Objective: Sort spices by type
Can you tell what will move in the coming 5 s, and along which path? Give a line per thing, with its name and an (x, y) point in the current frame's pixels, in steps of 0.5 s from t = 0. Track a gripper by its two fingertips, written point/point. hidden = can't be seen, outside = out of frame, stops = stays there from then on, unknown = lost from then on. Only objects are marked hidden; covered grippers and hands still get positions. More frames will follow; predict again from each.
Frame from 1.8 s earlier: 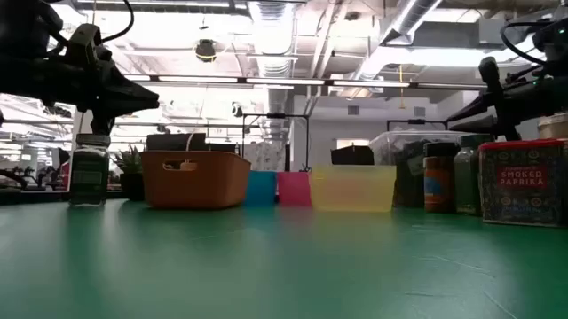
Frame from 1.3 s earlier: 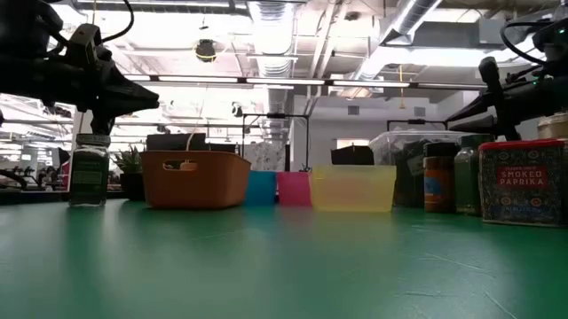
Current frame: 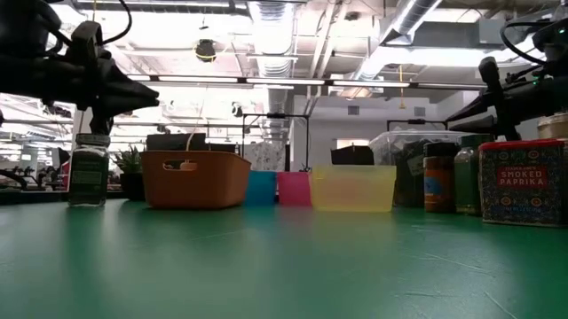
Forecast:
glass spice jar with green label: (89, 170) (88, 170) (85, 169) (85, 169) (85, 169) (85, 169) (85, 169) (85, 169) (84, 169) (85, 182) (86, 191)
robot's left gripper: (158, 101)/(158, 97) (160, 87)/(160, 82) (159, 66)/(159, 61) (164, 49)/(165, 44) (146, 54)/(153, 38) (105, 71)/(111, 56) (107, 89)/(110, 78) (112, 113)/(106, 105) (97, 137)/(91, 129) (85, 146)/(77, 139) (83, 144)/(60, 142)
robot's right gripper: (446, 123)/(450, 132) (446, 123)/(450, 132) (445, 120)/(448, 130) (445, 60)/(444, 72) (435, 36)/(434, 47) (396, 24)/(391, 46) (381, 36)/(380, 63) (381, 40)/(379, 64) (379, 38)/(378, 62) (377, 37)/(378, 62) (375, 31)/(375, 58)

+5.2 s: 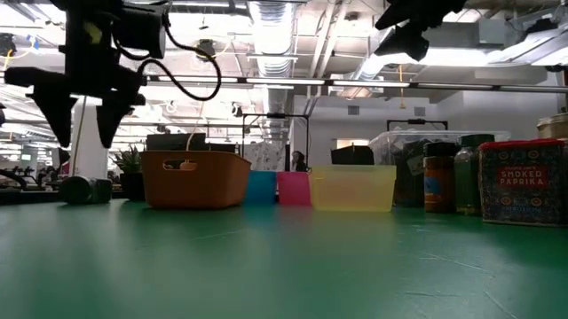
glass spice jar with green label: (86, 191) (88, 190) (90, 190) (91, 190) (115, 175) (138, 160) (169, 138) (207, 134) (205, 165) (203, 168) (202, 172)
robot's left gripper: (101, 147)/(62, 145) (92, 170)/(44, 171) (90, 193)/(42, 197) (109, 189)/(76, 195) (120, 190)/(94, 196) (161, 160)/(140, 168) (184, 129)/(170, 135) (219, 117)/(218, 116) (216, 138)/(221, 135) (208, 150)/(218, 144) (217, 102)/(226, 92)
robot's right gripper: (376, 29)/(375, 57) (371, 21)/(371, 49) (371, 19)/(371, 49) (370, 18)/(372, 49) (369, 14)/(371, 46) (368, 4)/(370, 38) outside/(367, 24) outside/(365, 22) outside/(361, 15) outside/(359, 10) outside/(359, 11)

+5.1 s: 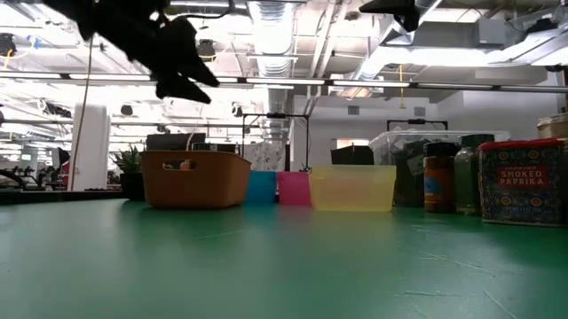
spice jar with pale label: hidden hidden hidden hidden hidden (9, 148) (82, 128) (174, 103) (245, 89) (238, 120) (229, 150)
robot's left gripper: (211, 101)/(218, 86) (90, 83)/(78, 61) (8, 101)/outside outside outside outside (80, 88)/(45, 65) (189, 83)/(178, 61) (246, 85)/(246, 68) (246, 112)/(252, 106) (220, 135)/(229, 133)
robot's right gripper: outside/(360, 13) outside/(363, 19) outside/(363, 19) outside/(362, 17) outside/(362, 18) outside/(362, 18) outside/(362, 17) outside/(362, 17) outside/(370, 26) outside/(372, 31) outside/(367, 25)

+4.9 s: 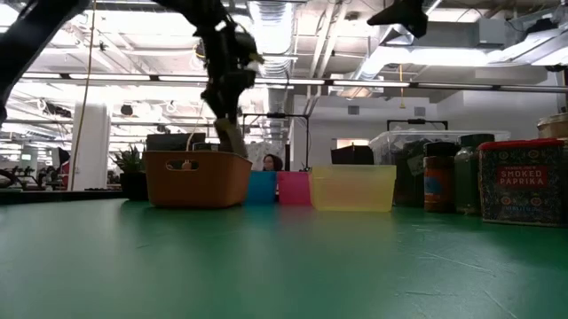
spice jar with pale label: (232, 144) (218, 175) hidden hidden hidden hidden hidden hidden hidden hidden hidden
robot's left gripper: (224, 126)/(232, 123) (205, 151)/(213, 149) (220, 134)/(230, 131) (219, 58)/(221, 38) (76, 47)/outside outside outside outside outside outside outside

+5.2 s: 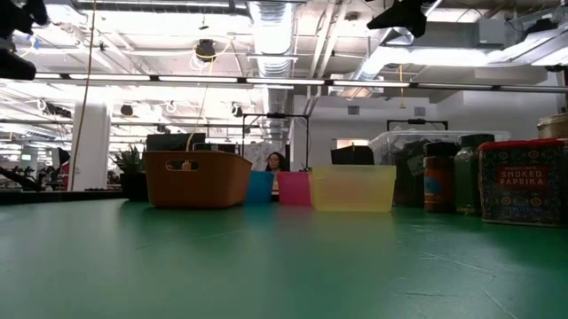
black-lidded jar of tan spice: hidden (6, 136) (171, 125) (305, 119) (316, 137) (312, 156) (304, 165) (299, 171) (297, 175) stops
robot's left gripper: outside (27, 105)/outside (213, 95)/(204, 79) (297, 107)/(302, 99) (302, 121)/(312, 115) (305, 137)/(316, 131) (294, 147)/(305, 143) (283, 150)/(293, 148) (280, 152)/(291, 149) (284, 151)/(296, 148) (281, 107)/(289, 102)
robot's right gripper: (364, 1)/(367, 29) (364, 1)/(367, 29) (384, 28)/(392, 54) (413, 49)/(426, 73) (411, 43)/(423, 69) (401, 37)/(415, 64) (399, 38)/(413, 64) (398, 38)/(412, 64) (392, 33)/(406, 60) (393, 31)/(407, 58) (421, 78)/(433, 92)

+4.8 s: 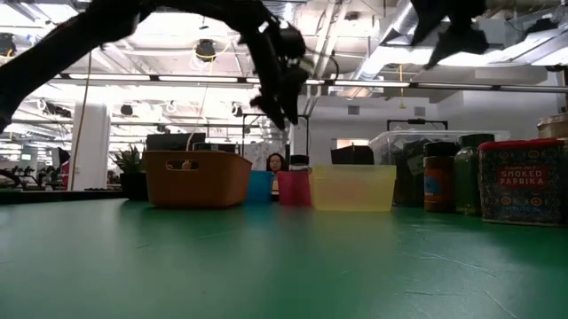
orange spice jar with black lid: (440, 177) (440, 177) (440, 177) (440, 177) (434, 173) (403, 153) (373, 134) (346, 122) (337, 142) (328, 163) (321, 179)
robot's left gripper: (283, 128)/(294, 124) (272, 88)/(278, 82) (232, 48)/(243, 37) (219, 50)/(229, 43) (218, 51)/(227, 44) (218, 51)/(227, 44) (222, 53)/(230, 46) (235, 52)/(243, 39) (235, 40)/(246, 21) (229, 46)/(242, 30) (227, 54)/(240, 43)
robot's right gripper: (410, 50)/(425, 72) (422, 108)/(426, 113) (429, 109)/(422, 114) (421, 126)/(421, 130) (441, 156)/(437, 156) (436, 163)/(433, 163) (399, 104)/(401, 110) (337, 115)/(345, 118) (322, 152)/(330, 153) (315, 158)/(325, 159) (322, 103)/(333, 110)

